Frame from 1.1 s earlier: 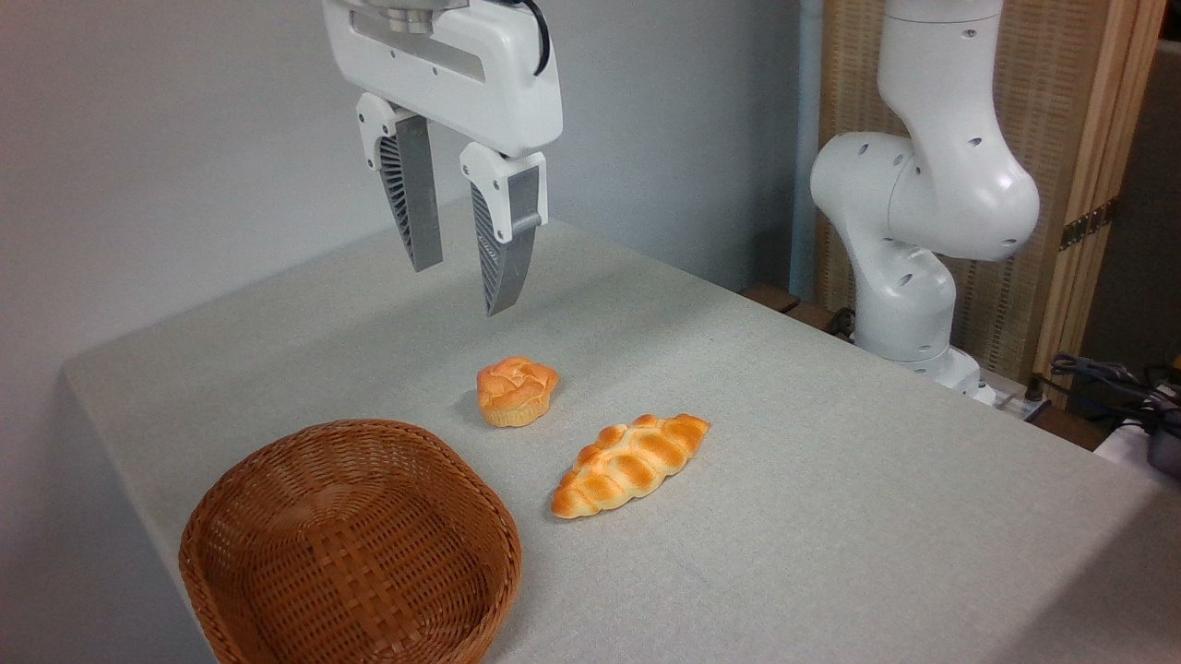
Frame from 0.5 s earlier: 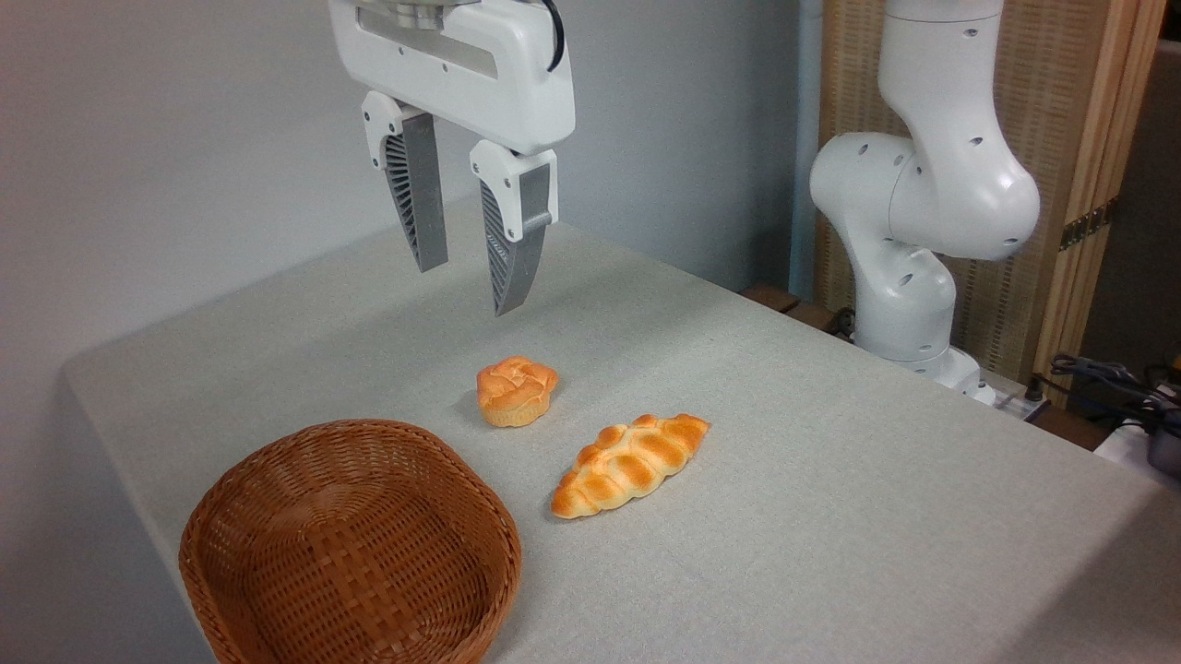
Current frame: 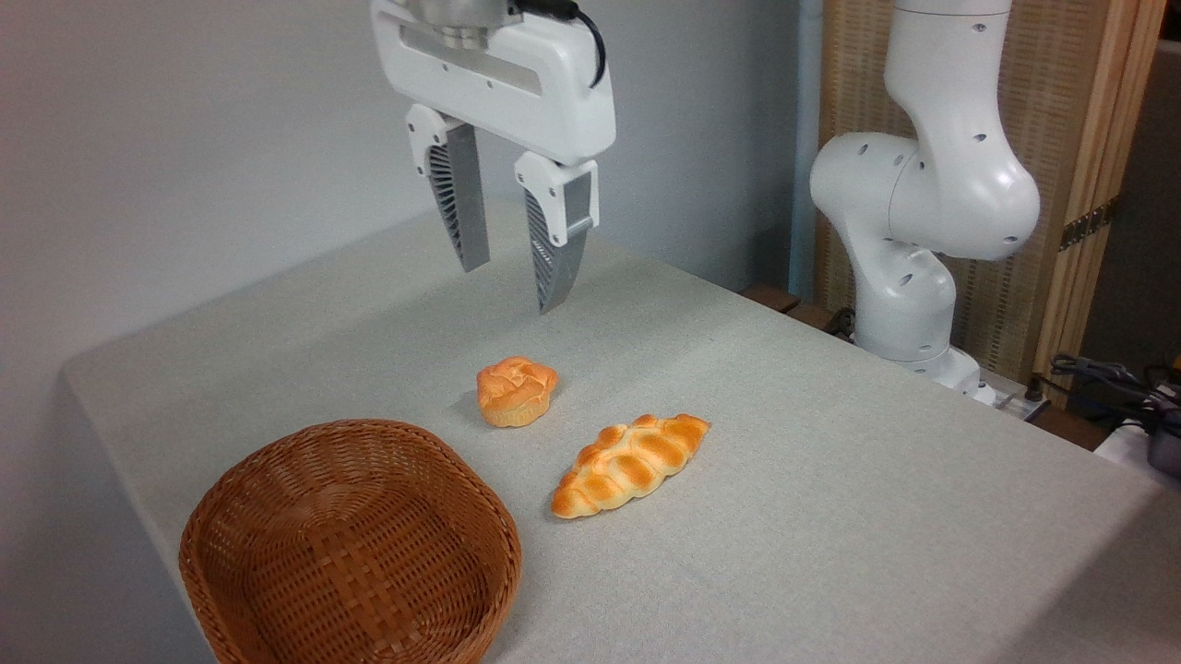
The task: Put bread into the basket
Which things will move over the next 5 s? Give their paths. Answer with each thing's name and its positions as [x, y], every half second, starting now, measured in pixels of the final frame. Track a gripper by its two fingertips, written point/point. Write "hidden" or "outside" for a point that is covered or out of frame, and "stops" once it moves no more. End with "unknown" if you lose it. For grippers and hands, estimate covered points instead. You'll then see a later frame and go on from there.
round bread muffin: [517, 391] [517, 391] [517, 391] [517, 391] [517, 391] [502, 383] [428, 336] [311, 431] [309, 481] [317, 540] [317, 540]
white robot gripper with gray fingers: [476, 267]/[548, 310] [490, 302]/[547, 347] [494, 345]/[540, 386] [500, 370]/[541, 406] [504, 378]/[540, 406] [499, 375]/[515, 388] [423, 323]/[439, 338] [317, 420]/[326, 439] [310, 456]/[317, 481] [321, 409]/[340, 453] [390, 274]/[449, 326]

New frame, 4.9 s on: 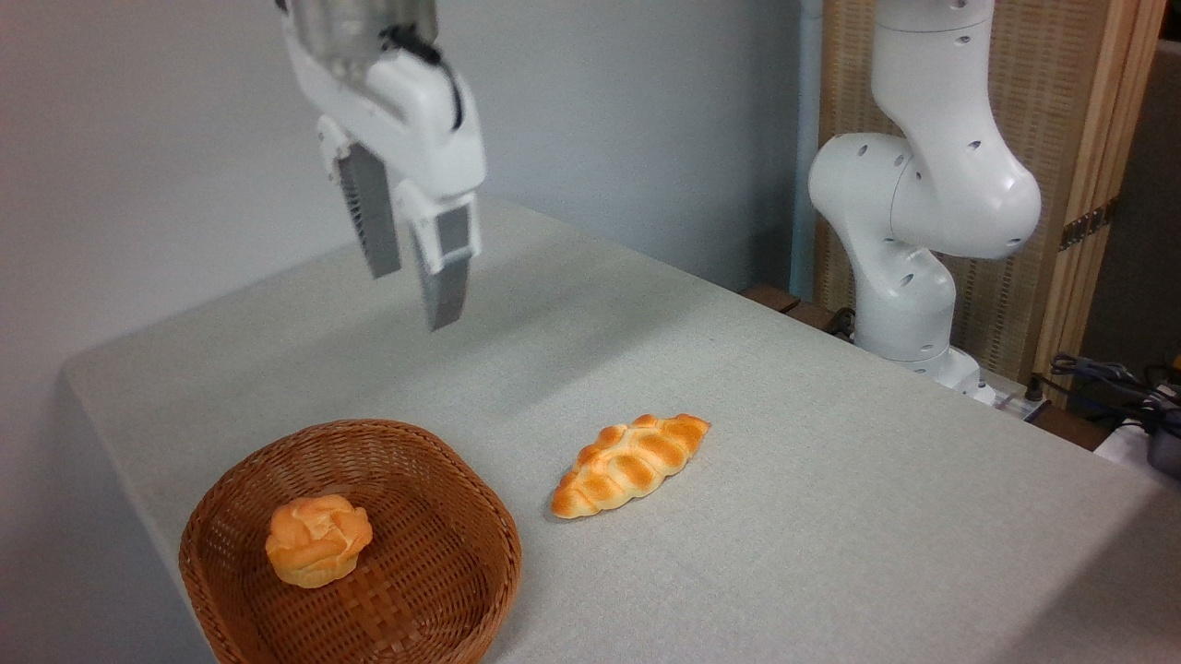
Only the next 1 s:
white robot gripper with gray fingers: [386, 273]/[445, 326] [405, 278]/[466, 325] [424, 282]/[486, 323]

